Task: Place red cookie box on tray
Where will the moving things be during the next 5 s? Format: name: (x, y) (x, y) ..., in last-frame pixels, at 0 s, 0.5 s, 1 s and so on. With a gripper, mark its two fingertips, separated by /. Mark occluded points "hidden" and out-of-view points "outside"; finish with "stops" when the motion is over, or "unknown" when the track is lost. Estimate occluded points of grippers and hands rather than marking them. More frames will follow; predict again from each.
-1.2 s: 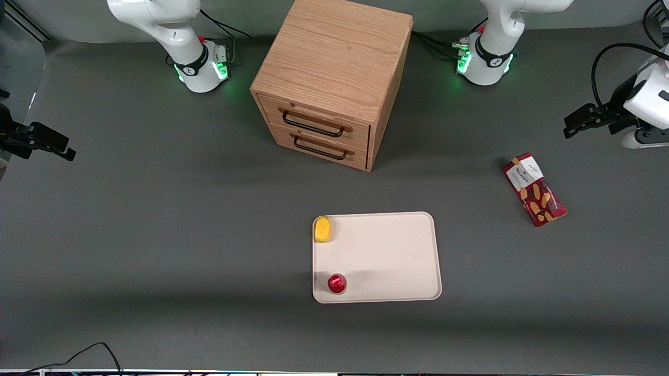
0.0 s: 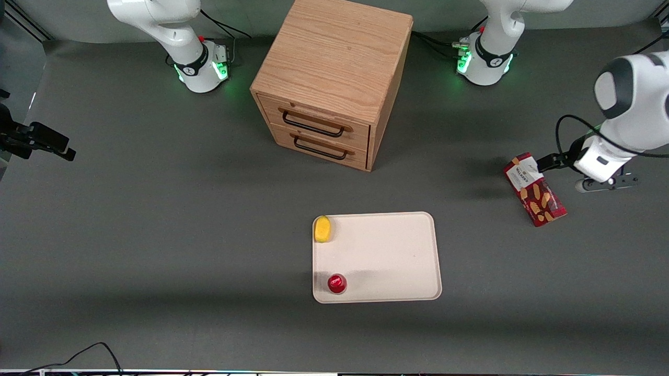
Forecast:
red cookie box: (535, 190) (535, 190) (535, 189) (536, 183) (549, 161) (544, 150) (476, 177) (417, 224) (408, 239) (408, 243) (408, 246)
gripper: (540, 169)/(572, 165) (534, 190)/(563, 187) (529, 193)/(547, 190) (530, 189)/(533, 188) (560, 159)/(562, 159) (570, 144)/(573, 144) (469, 179)/(472, 178) (413, 233)/(415, 232) (409, 247)/(411, 246) (405, 252)/(411, 249) (404, 243)/(431, 229)

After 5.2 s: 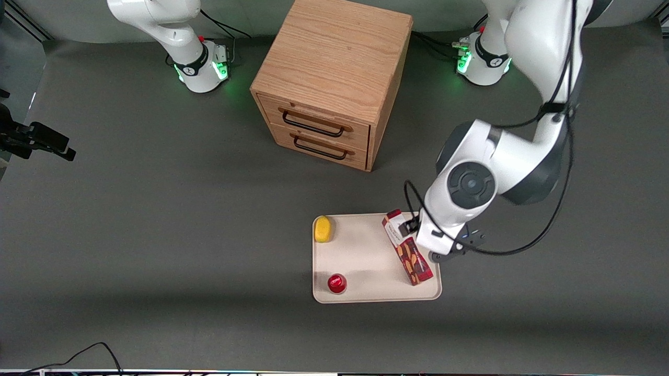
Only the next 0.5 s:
gripper: (410, 230)/(441, 216) (495, 179)/(536, 174)

